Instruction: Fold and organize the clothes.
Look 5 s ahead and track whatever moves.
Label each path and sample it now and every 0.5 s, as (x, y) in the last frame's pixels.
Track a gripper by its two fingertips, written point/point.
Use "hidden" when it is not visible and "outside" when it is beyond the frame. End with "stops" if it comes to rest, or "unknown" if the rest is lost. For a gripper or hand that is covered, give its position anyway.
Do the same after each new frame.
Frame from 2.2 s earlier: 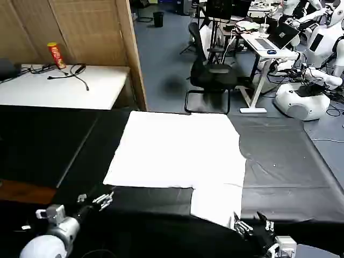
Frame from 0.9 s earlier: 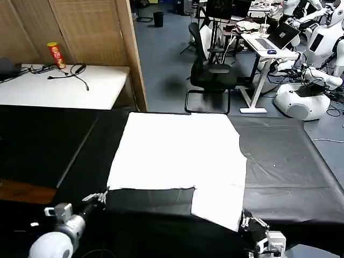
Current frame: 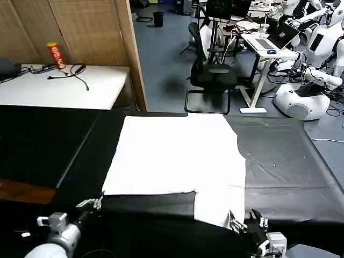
white T-shirt: (180, 163) (180, 165) (180, 167) (177, 159) (175, 152) (175, 149) (176, 149) (177, 153) (177, 157) (175, 168) (174, 173)
robot's left gripper: (107, 191)/(107, 191) (105, 194)/(105, 194) (98, 199)/(98, 199) (101, 171)/(101, 171) (104, 163)/(104, 163) (96, 161)/(114, 162) (99, 171)/(116, 171) (108, 174)/(108, 174) (106, 180)/(106, 180) (101, 197)/(101, 197) (84, 202)/(105, 205)
robot's right gripper: (231, 207)/(249, 206) (241, 211)/(242, 211) (246, 211)/(247, 211) (240, 169)/(240, 169) (229, 152)/(229, 152) (218, 155)/(234, 152) (226, 171)/(243, 168) (233, 177)/(237, 176) (244, 182)/(244, 182) (245, 199)/(246, 199) (234, 202)/(255, 199)

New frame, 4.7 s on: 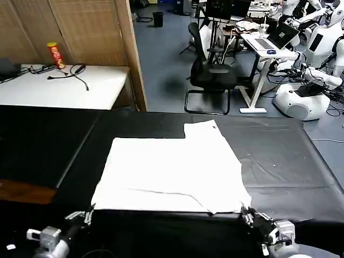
white T-shirt: (174, 173) (173, 174) (173, 174) (173, 174) (173, 174) (173, 174) (172, 173) (170, 174) (169, 178) (169, 183) (169, 186)
robot's left gripper: (89, 201)/(108, 205) (84, 193)/(105, 196) (92, 143)/(110, 143) (110, 132)/(124, 131) (112, 138)/(126, 137) (121, 139)/(121, 139) (118, 136)/(118, 136) (113, 136)/(113, 136) (107, 148)/(107, 148) (104, 165)/(104, 165) (102, 180)/(109, 182)
robot's right gripper: (235, 206)/(255, 203) (233, 179)/(253, 176) (224, 129)/(241, 127) (215, 125)/(229, 124) (213, 129)/(227, 129) (218, 132)/(220, 132) (217, 126)/(217, 126) (225, 128)/(225, 128) (233, 143)/(233, 143) (235, 163)/(235, 163) (231, 176)/(236, 174)

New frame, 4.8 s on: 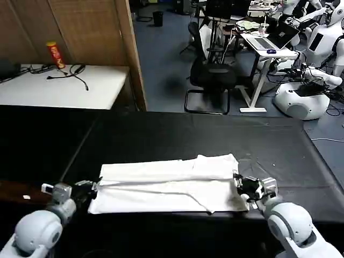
white T-shirt: (169, 186) (169, 186) (169, 186) (169, 186) (167, 183) (163, 181) (162, 181) (162, 181) (153, 181) (142, 180) (134, 179)
robot's left gripper: (105, 176)/(105, 176) (93, 182)/(111, 186) (91, 160)/(109, 161) (103, 165)/(108, 164) (109, 167)/(109, 167) (96, 155)/(112, 156) (89, 156)/(106, 157) (92, 171)/(109, 171) (106, 177)/(106, 177) (83, 168)/(83, 168) (82, 166)/(82, 166)
robot's right gripper: (234, 171)/(234, 171) (228, 178)/(245, 172) (230, 152)/(247, 149) (223, 153)/(236, 152) (231, 154)/(232, 154) (221, 153)/(238, 152) (225, 149)/(243, 147) (227, 151)/(246, 149) (227, 148)/(246, 146) (229, 149)/(249, 147) (230, 152)/(250, 150)

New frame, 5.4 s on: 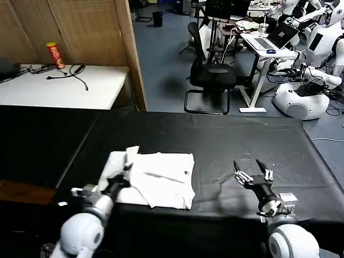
white T-shirt: (148, 179) (151, 179) (154, 180) (157, 180) (157, 180) (158, 180) (158, 180) (158, 181) (158, 180) (139, 175) (95, 163)
robot's left gripper: (125, 163)/(125, 163) (169, 162)/(169, 162) (171, 169)/(188, 170) (177, 165)/(194, 165) (131, 158)/(149, 160) (123, 161)/(141, 163) (116, 162)/(134, 162) (119, 167)/(136, 166) (129, 172)/(129, 172) (126, 165)/(126, 165) (70, 146)/(70, 146)
robot's right gripper: (235, 158)/(255, 157) (240, 160)/(261, 159) (236, 160)/(257, 158) (211, 165)/(230, 160) (179, 181)/(195, 170) (177, 193)/(189, 186) (180, 201)/(197, 191) (186, 198)/(205, 190) (191, 187)/(211, 179) (195, 180)/(216, 173) (196, 176)/(216, 170)

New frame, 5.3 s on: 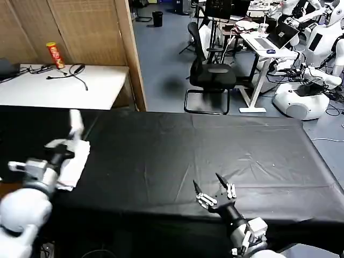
white T-shirt: (69, 156) (107, 168) (123, 172) (123, 172) (127, 172) (148, 176) (153, 177) stops
robot's left gripper: (62, 132)/(62, 132) (125, 152)/(144, 155) (147, 153)/(165, 158) (135, 153)/(153, 158) (121, 149)/(141, 152) (110, 150)/(129, 152) (106, 155)/(125, 156) (104, 171)/(124, 173) (98, 194)/(119, 195) (95, 196)/(116, 197) (93, 201)/(115, 202)
robot's right gripper: (195, 177)/(215, 171) (195, 180)/(215, 173) (184, 180)/(203, 175) (153, 180)/(170, 175) (155, 180)/(156, 180) (171, 179)/(186, 176) (197, 179)/(216, 174) (217, 184)/(238, 179) (223, 209)/(245, 207) (221, 214)/(244, 211) (220, 217)/(242, 215)

